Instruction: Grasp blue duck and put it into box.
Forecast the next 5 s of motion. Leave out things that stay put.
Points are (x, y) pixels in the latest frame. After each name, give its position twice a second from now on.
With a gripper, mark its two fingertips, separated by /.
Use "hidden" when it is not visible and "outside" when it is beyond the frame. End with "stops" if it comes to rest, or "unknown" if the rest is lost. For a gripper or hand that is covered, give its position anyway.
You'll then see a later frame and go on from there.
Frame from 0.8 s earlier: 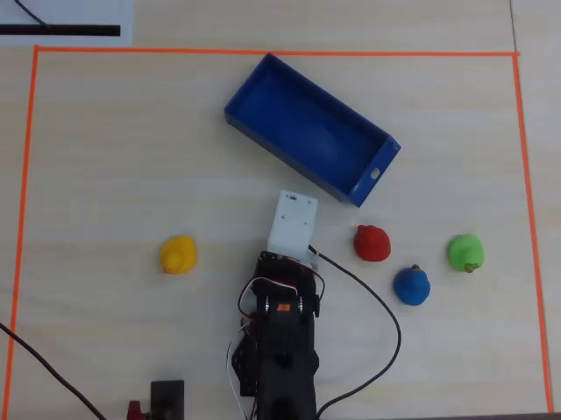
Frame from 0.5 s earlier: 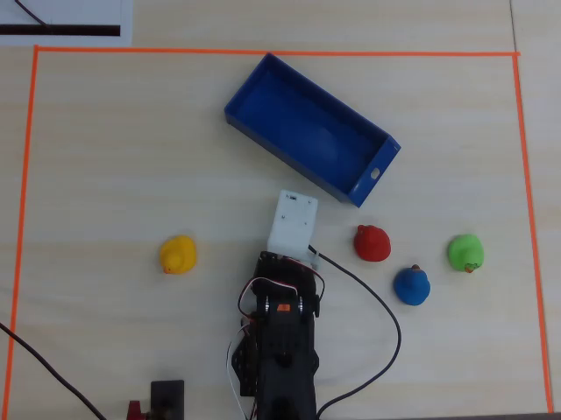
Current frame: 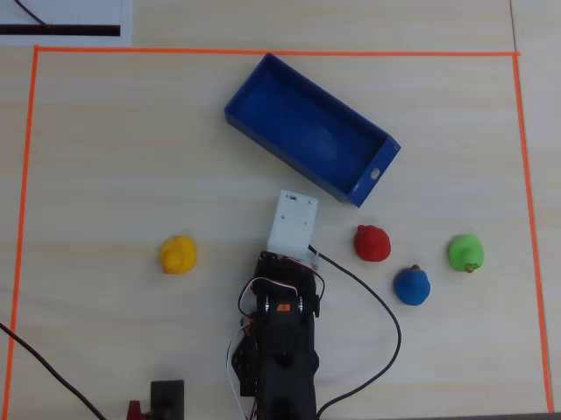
black robot gripper: (284, 252)/(293, 254) (284, 252)/(293, 254) (301, 236)/(318, 247) (318, 220)/(343, 240) (335, 205)/(368, 233) (427, 232)/(440, 272) (472, 258)/(473, 303) (448, 275)/(450, 317) (432, 270)/(438, 311) (417, 265)/(426, 305) (408, 262)/(421, 298)

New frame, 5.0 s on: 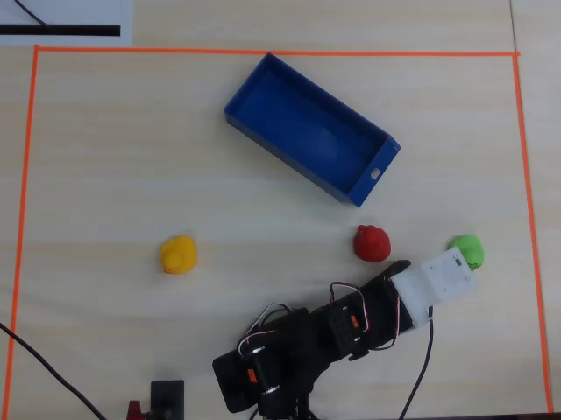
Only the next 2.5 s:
black robot gripper: (408, 262)/(421, 298) (408, 276)/(420, 297) (403, 230)/(414, 251) (324, 149)/(342, 164) (307, 192)/(321, 201) (290, 235)/(300, 239)

